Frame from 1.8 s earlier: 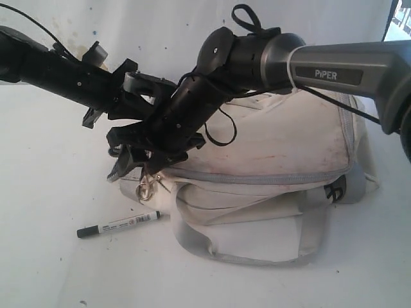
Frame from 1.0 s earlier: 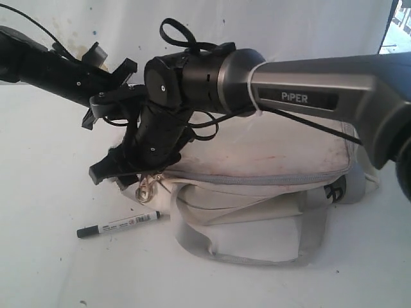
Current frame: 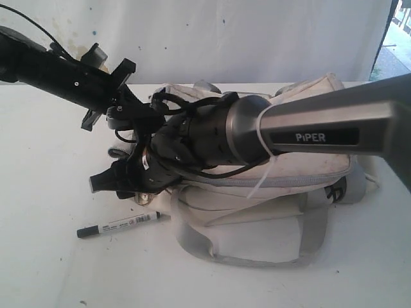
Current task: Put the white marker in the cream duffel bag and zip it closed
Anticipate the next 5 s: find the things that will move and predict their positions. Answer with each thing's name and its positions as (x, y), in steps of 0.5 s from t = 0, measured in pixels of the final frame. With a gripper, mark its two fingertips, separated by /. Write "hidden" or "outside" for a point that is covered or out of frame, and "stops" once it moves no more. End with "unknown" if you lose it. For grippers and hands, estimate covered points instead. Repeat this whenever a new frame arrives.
robot's left gripper: (153, 117)/(154, 117) (153, 117)/(154, 117) (153, 118)/(154, 117) (152, 115)/(152, 114) (139, 121)/(140, 120) (137, 121)/(137, 121) (137, 121)/(137, 121) (134, 122)/(135, 122) (123, 128)/(143, 113) (93, 127)/(121, 116) (61, 147)/(91, 142)
robot's right gripper: (120, 186)/(153, 178) (125, 182)/(149, 176) (137, 185)/(145, 183) (154, 185)/(156, 185) (205, 187)/(207, 187) (290, 183)/(291, 183) (364, 165)/(366, 164) (386, 183)/(398, 178) (327, 186)/(362, 178) (246, 159)/(274, 153) (181, 165)/(209, 148)

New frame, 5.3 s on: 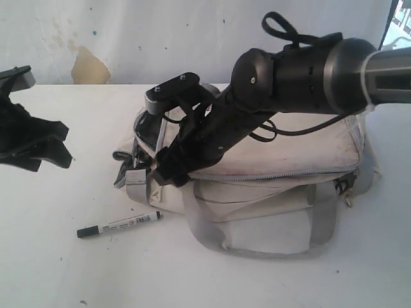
white marker: (119, 225) (119, 225) (119, 225) (115, 222) (112, 220) (112, 219) (112, 198) (114, 166) (148, 138) (189, 118) hidden
cream duffel bag: (252, 157) (252, 154) (252, 151) (252, 145) (252, 138) stops
robot's left gripper: (43, 167)/(75, 164) (38, 183)/(69, 185) (75, 190)/(101, 206) (96, 207)/(119, 228) (107, 223)/(114, 230) (110, 228)/(113, 233) (104, 193)/(107, 198) (97, 170)/(100, 177) (135, 124)/(138, 131) (181, 115)/(184, 122) (199, 105)/(218, 132)
robot's right gripper: (159, 180)/(190, 157) (176, 161)/(179, 159) (218, 80)/(220, 78) (237, 19)/(240, 17) (240, 19)/(243, 18) (240, 19)/(243, 18) (240, 19)/(243, 18) (240, 18)/(243, 17) stops

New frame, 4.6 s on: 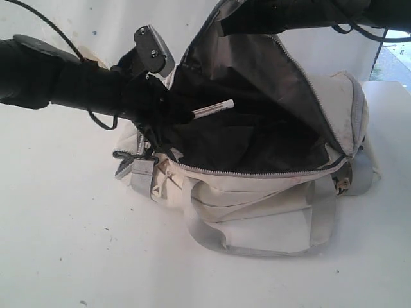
cream duffel bag: (252, 138) (252, 138) (252, 139) (252, 149) (252, 157) (252, 157) (252, 157) (250, 156) (249, 155) stops
robot's left gripper: (191, 111)/(194, 118) (190, 102)/(216, 126) (115, 156)/(138, 170) (40, 151)/(62, 154) (54, 161)/(75, 163) (114, 172)/(132, 176) (176, 178)/(191, 183) (210, 165)/(226, 171) (228, 157)/(244, 162) (280, 165)/(309, 172) (324, 181)/(355, 189)
robot's right gripper: (240, 15)/(243, 14) (240, 15)/(243, 14) (240, 21)/(243, 20) (226, 75)/(231, 73) (202, 109)/(248, 100) (313, 121)/(357, 121) (343, 143)/(367, 149) (339, 163)/(355, 166) (324, 126)/(327, 127) (328, 111)/(330, 113) (326, 120)/(328, 122)

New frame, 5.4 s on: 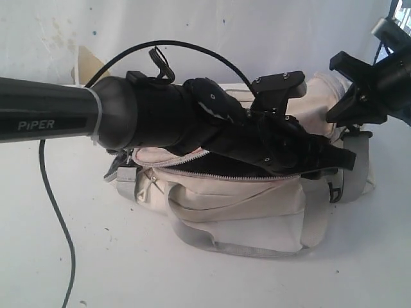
cream duffel bag: (248, 155) (248, 154) (248, 154) (248, 153) (248, 153) (248, 153) (248, 153) (248, 154) (248, 154) (253, 157) (263, 162)
robot's left gripper: (315, 162)/(344, 166) (336, 159)/(366, 163) (316, 160)/(343, 164) (303, 141)/(330, 144) (305, 149)/(331, 151) (310, 141)/(338, 144) (318, 154)/(332, 157) (331, 166)/(332, 167) (328, 171)/(329, 171) (278, 191)/(279, 191) (157, 201)/(158, 202)
robot's right gripper: (326, 119)/(329, 121) (318, 108)/(320, 110) (320, 108)/(322, 110) (319, 107)/(321, 109) (319, 107)/(321, 109) (318, 107)/(321, 109) (318, 107)/(321, 109) (321, 110)/(323, 112) (331, 115)/(334, 117) (349, 125)/(352, 126) (362, 127)/(365, 127)

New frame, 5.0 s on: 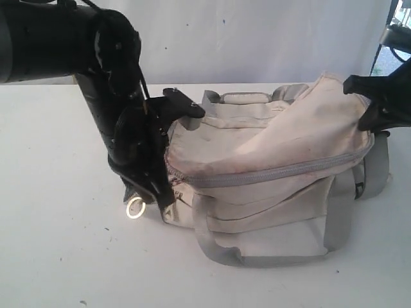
cream duffel bag: (263, 162) (258, 156) (259, 158) (257, 158) (257, 158) (257, 158) (257, 158) (255, 159) (253, 159) (252, 159) (252, 155)
robot's left gripper: (157, 201)/(158, 202) (109, 139)/(110, 141) (120, 162)/(121, 163) (143, 114)/(144, 115) (152, 100)/(153, 102) (155, 104)/(156, 105) (156, 106)/(157, 106) (156, 106)/(158, 106) (148, 100)/(149, 101) (132, 85)/(134, 86) (145, 84)/(146, 84)
robot's right gripper: (362, 127)/(365, 127) (363, 130)/(366, 131) (365, 130)/(373, 131) (326, 102)/(353, 101) (228, 147)/(242, 134) (192, 151)/(206, 131) (190, 151)/(205, 132) (193, 153)/(203, 141) (202, 161)/(203, 159) (201, 155)/(202, 154) (207, 148)/(208, 146)

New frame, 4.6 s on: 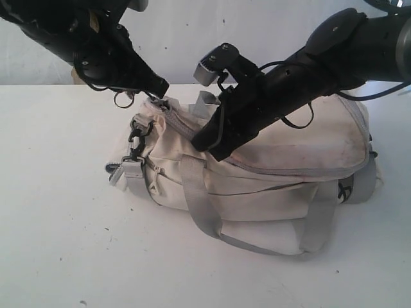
cream duffel bag: (252, 158) (252, 154) (252, 152) (250, 157) (250, 158) (245, 163) (234, 165) (227, 167) (225, 170) (224, 174) (225, 179)
robot's left gripper: (135, 81)/(136, 81) (145, 82)/(146, 83) (141, 63)/(142, 64) (137, 68)/(138, 69) (136, 66)/(137, 66) (138, 55)/(139, 55) (138, 69)/(139, 69) (147, 74)/(148, 74) (131, 67)/(132, 67) (112, 50)/(112, 50) (109, 49)/(109, 49)
robot's right gripper: (201, 154)/(202, 152) (207, 147)/(208, 145) (210, 138)/(211, 136) (210, 154)/(211, 152) (214, 155)/(214, 154) (216, 181)/(220, 171) (171, 134)/(192, 127) (137, 145)/(161, 136) (149, 157)/(150, 156) (160, 184)/(161, 182) (164, 187)/(173, 175)

